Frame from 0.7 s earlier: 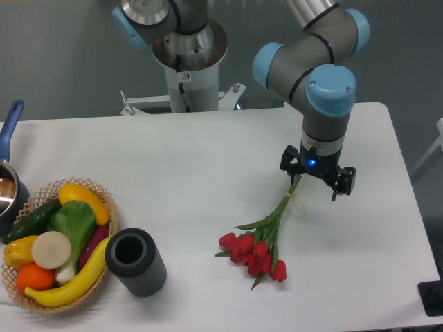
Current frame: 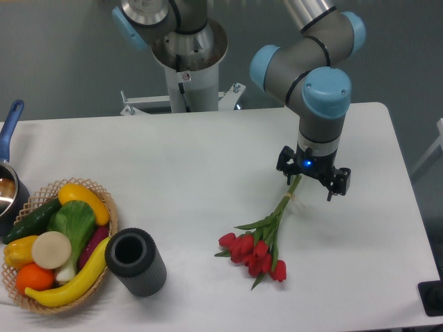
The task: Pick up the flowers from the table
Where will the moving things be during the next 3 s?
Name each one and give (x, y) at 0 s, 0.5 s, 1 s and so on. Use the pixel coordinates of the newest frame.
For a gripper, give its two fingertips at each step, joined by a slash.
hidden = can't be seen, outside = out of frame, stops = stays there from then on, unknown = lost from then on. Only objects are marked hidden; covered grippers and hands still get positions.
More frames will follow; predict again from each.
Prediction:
bunch of red tulips: (263, 234) (263, 234) (263, 234) (263, 234) (264, 233) (270, 228) (287, 223)
gripper: (328, 197)/(292, 182) (319, 197)/(284, 184) (304, 206)/(271, 191) (292, 215)/(261, 198) (277, 218)/(269, 214) (282, 213)/(282, 213) (304, 203)/(304, 203)

